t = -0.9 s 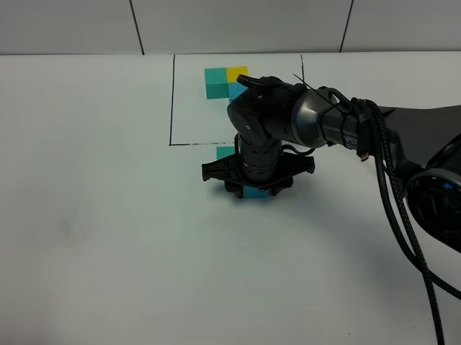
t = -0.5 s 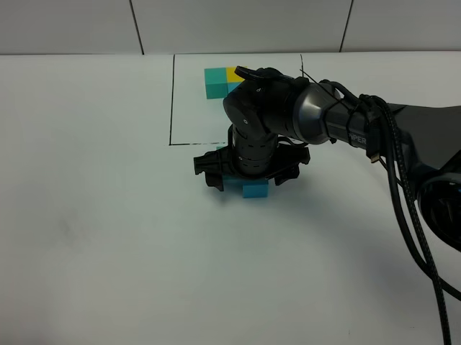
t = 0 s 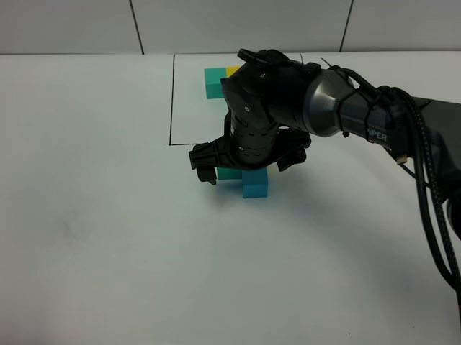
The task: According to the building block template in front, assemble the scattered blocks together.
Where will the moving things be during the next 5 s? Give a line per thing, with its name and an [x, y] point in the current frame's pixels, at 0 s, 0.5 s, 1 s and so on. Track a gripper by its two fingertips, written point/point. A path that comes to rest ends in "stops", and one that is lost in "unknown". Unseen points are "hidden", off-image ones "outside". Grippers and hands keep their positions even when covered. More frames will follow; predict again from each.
black robot gripper: [214, 184]/[281, 171] [298, 159]/[367, 151] [399, 151]/[444, 147] outside outside outside outside outside outside outside outside

